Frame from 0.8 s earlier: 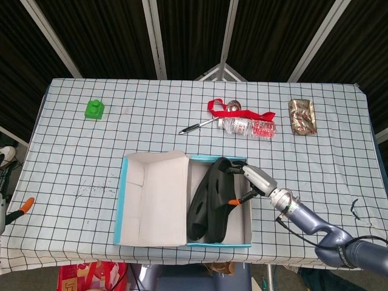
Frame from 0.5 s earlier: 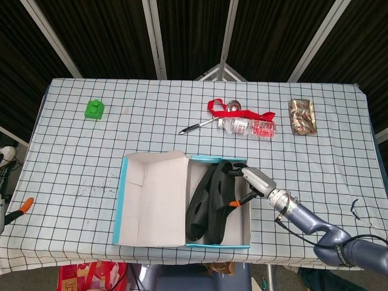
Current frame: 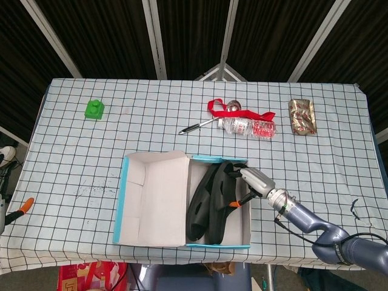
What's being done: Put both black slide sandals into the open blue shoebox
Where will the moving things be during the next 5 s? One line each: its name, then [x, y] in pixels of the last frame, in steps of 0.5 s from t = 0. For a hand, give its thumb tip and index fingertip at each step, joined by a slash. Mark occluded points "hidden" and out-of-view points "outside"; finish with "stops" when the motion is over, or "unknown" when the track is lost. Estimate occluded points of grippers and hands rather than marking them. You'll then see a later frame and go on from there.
blue shoebox with open lid: [183, 201] [181, 202] [182, 208] [182, 210] [183, 212] [184, 214] [182, 213] [182, 211] [180, 206] stops
black slide sandal: [222, 202] [221, 203] [225, 209] [227, 211] [226, 213] [227, 214] [227, 211] stops
black slide sandal: [201, 202] [199, 204] [201, 209] [201, 211] [202, 213] [202, 214] [201, 213] [201, 212] stops
right robot hand: [230, 205]/[229, 174] [227, 206]/[226, 176] [229, 210]/[227, 182] [229, 211]/[228, 184] [227, 210]/[226, 185] [228, 211]/[227, 186] [229, 208]/[227, 183] [232, 209]/[229, 182] [234, 207]/[228, 177] [234, 205]/[224, 170] [255, 190]/[246, 154]
left robot hand: [33, 198]/[15, 162] [32, 198]/[15, 161] [32, 198]/[15, 161] [31, 198]/[13, 162] [30, 198]/[12, 161] [30, 198]/[12, 161] [31, 198]/[12, 161] [32, 198]/[13, 162] [31, 199]/[13, 162] [30, 198]/[11, 162] [27, 197]/[7, 161]

